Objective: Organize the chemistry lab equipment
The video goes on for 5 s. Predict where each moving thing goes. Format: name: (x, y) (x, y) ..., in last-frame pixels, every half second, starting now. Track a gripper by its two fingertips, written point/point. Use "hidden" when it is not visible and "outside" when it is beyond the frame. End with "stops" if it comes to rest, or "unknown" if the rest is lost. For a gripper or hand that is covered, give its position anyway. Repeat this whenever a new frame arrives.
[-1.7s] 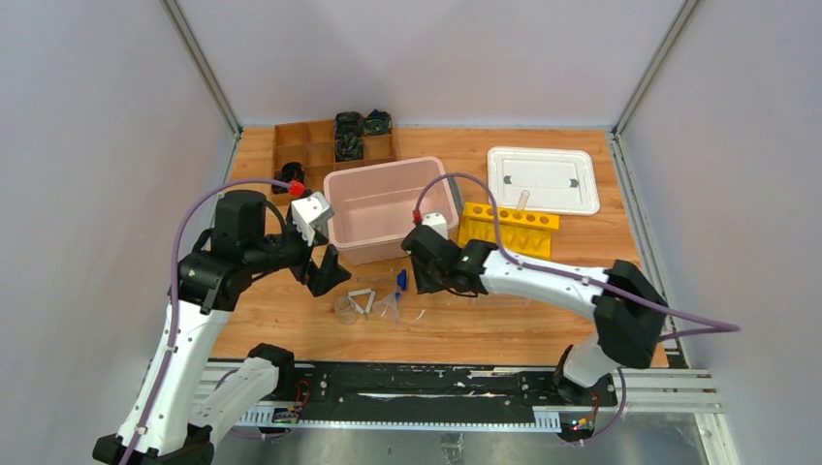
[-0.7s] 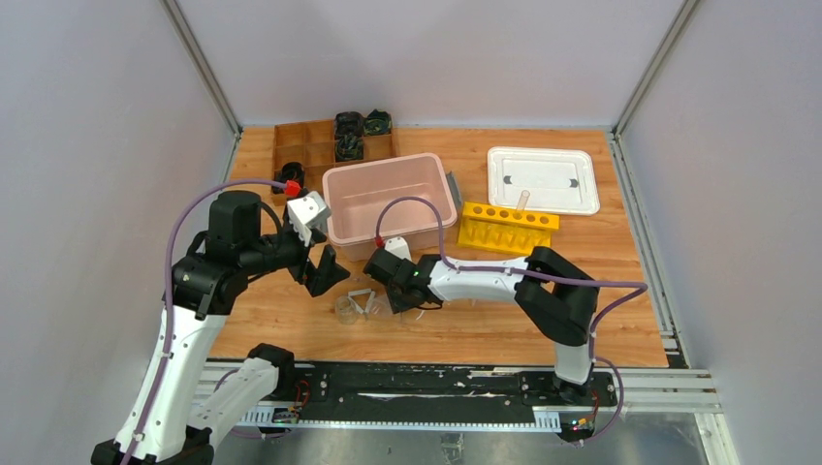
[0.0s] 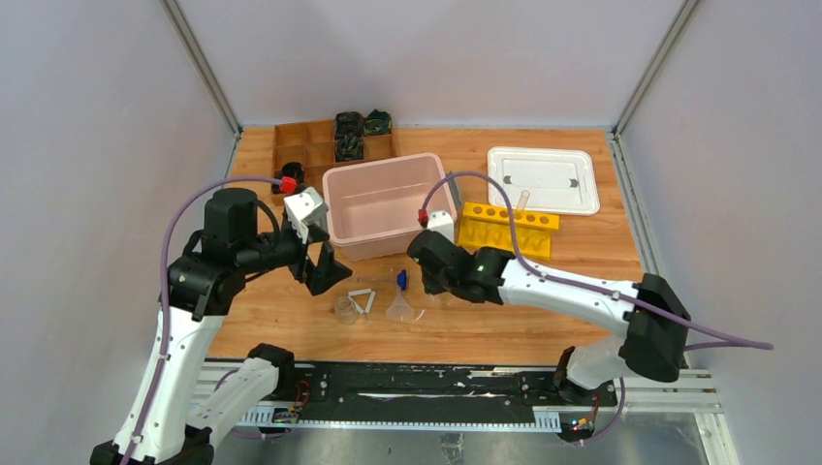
robot's left gripper: (330, 237)/(353, 269) (346, 224)/(365, 244) (358, 229)/(369, 238) (365, 234)/(368, 236) (361, 243)/(362, 244) (357, 253)/(357, 255) (355, 256)/(356, 257) (340, 236)/(359, 270) (332, 232)/(355, 264) stops
robot's right gripper: (426, 278)/(429, 277) (384, 214)/(387, 213) (366, 210)/(369, 210) (358, 212)/(361, 212) (349, 216)/(369, 214) (349, 225)/(366, 222) (351, 232)/(353, 232) (448, 225)/(451, 225) (521, 260)/(523, 260) (518, 272)/(520, 272) (512, 272)/(514, 272)

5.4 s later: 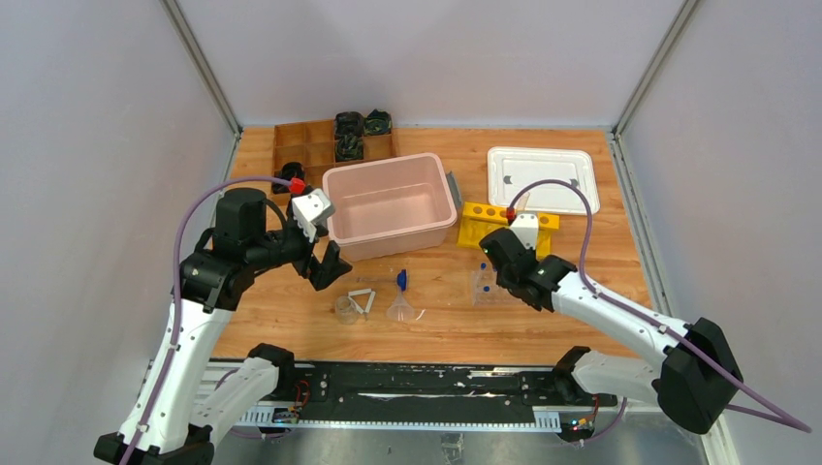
graduated cylinder with blue base: (381, 279) (381, 279) (381, 279) (381, 280) (379, 282) (378, 285) (379, 276) (388, 235) (387, 196) (385, 193) (385, 206)
robot's left gripper: (329, 232)/(352, 265) (328, 232)/(352, 265) (327, 232)/(351, 264) (323, 231)/(349, 261) (314, 235)/(342, 265) (312, 235)/(340, 265) (310, 233)/(339, 263) (304, 226)/(334, 257) (307, 228)/(336, 259) (317, 237)/(342, 269) (321, 240)/(344, 272)
robot's right gripper: (510, 270)/(513, 270) (512, 276)/(514, 276) (507, 276)/(527, 278) (451, 256)/(473, 255) (397, 279)/(413, 274) (402, 276)/(402, 276) (403, 266)/(403, 266) (410, 237)/(410, 237) (409, 189)/(409, 189) (397, 191)/(397, 191) (395, 197)/(402, 196)

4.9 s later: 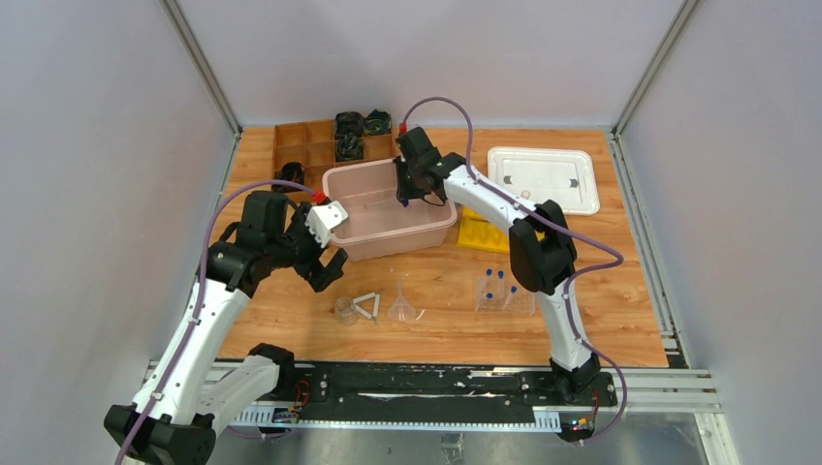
graduated cylinder with blue base: (385, 202) (384, 218) stops
clear funnel: (401, 307) (401, 307) (401, 307) hidden hidden (415, 310) hidden hidden hidden (428, 235) hidden
robot's right gripper: (398, 197)/(401, 196) (394, 194)/(416, 191) (386, 302)/(408, 289) (394, 317)/(412, 304) (409, 303)/(409, 303) (408, 287)/(418, 278) (424, 320)/(431, 306) (418, 306)/(420, 301) (426, 293)/(426, 293) (439, 222)/(439, 222) (422, 195)/(422, 195)

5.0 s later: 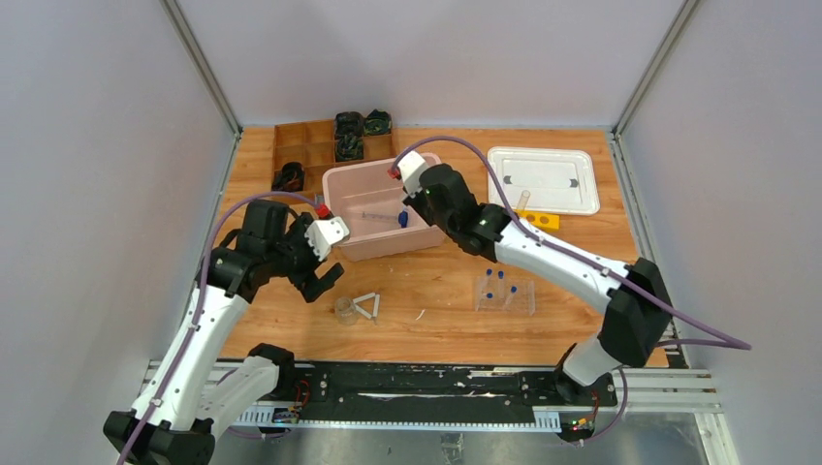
small glass flask: (345, 310) (345, 310) (345, 310) (345, 310) (345, 300) (354, 240) (364, 209) (363, 222) stops
robot's left gripper: (314, 249)/(334, 283) (325, 264)/(339, 290) (337, 280)/(344, 297) (340, 292)/(344, 304) (343, 299)/(344, 301) (345, 233)/(346, 235) (365, 198)/(366, 200) (363, 217)/(364, 218) (356, 201)/(371, 222) (319, 151)/(351, 181) (304, 174)/(340, 201)
robot's right gripper: (422, 196)/(422, 196) (416, 200)/(429, 188) (432, 220)/(448, 210) (440, 228)/(451, 222) (447, 232)/(456, 228) (458, 237)/(468, 233) (451, 251)/(461, 246) (414, 291)/(428, 281) (359, 319)/(369, 306) (362, 322)/(367, 315) (375, 318)/(375, 318)

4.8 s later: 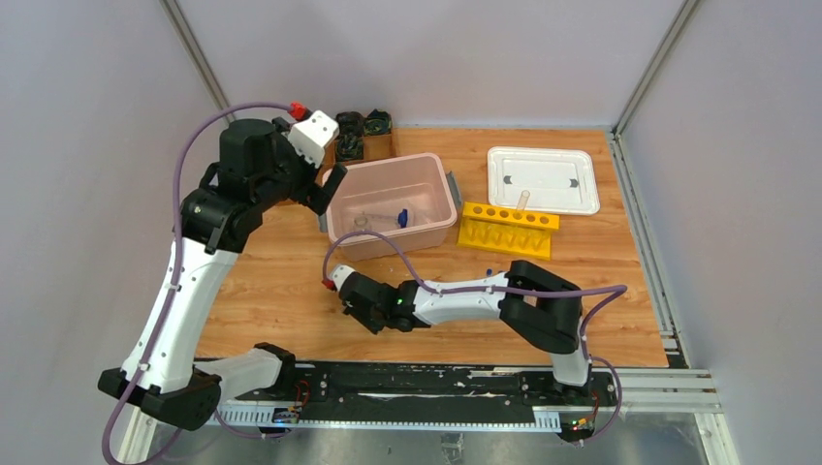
white bin lid: (543, 180) (543, 180) (543, 180) (543, 180) (543, 180) (543, 180) (543, 180) (540, 185) (529, 190) (535, 169) (564, 122)
yellow test tube rack: (509, 230) (509, 230) (509, 230) (509, 230) (509, 230) (509, 230) (509, 230) (509, 230) (510, 247) (511, 256) (511, 256)
white clay triangle: hidden (376, 262) (384, 188) (368, 209) stops
robot's left gripper: (300, 155)/(338, 184) (304, 173)/(342, 196) (298, 206)/(333, 224) (299, 210)/(332, 231) (305, 214)/(335, 235) (308, 212)/(338, 234) (314, 210)/(344, 232) (320, 209)/(348, 230) (323, 222)/(349, 241) (324, 227)/(347, 244) (323, 204)/(348, 220)
robot's right gripper: (366, 318)/(366, 318) (383, 270)/(383, 270) (390, 188)/(390, 188) (404, 211)/(404, 211) (491, 137)/(514, 137) (570, 193)/(592, 209) (558, 210)/(571, 222) (560, 216)/(565, 221) (569, 210)/(569, 210) (580, 186)/(580, 186) (616, 135)/(616, 135)

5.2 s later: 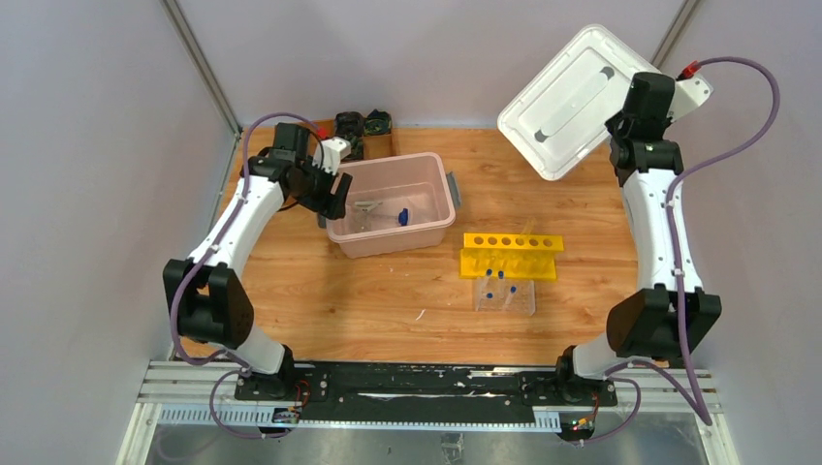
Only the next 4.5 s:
pink plastic bin: (389, 206) (386, 220) (384, 227) stops
white bin lid: (578, 101) (520, 110) (467, 128) (431, 155) (394, 196) (384, 221) (380, 222) (368, 194) (372, 204) (366, 194)
graduated cylinder with blue base: (384, 218) (384, 232) (384, 239) hidden hidden hidden hidden (384, 239) stops
robot's left gripper: (322, 202)/(345, 214) (328, 204)/(336, 208) (314, 220)/(327, 227) (296, 162)/(330, 189) (316, 130)/(343, 168) (337, 184)/(346, 211) (340, 208)/(342, 214) (326, 191)/(328, 199) (305, 200)/(307, 208) (315, 204)/(317, 207)
robot's right gripper: (627, 120)/(627, 120) (576, 108)/(576, 108) (520, 110)/(520, 110) (475, 116)/(475, 116) (426, 160)/(426, 160) (415, 178)/(415, 178) (412, 180)/(412, 179) (418, 184)/(444, 160) (452, 171)/(486, 158) (449, 153)/(475, 157)

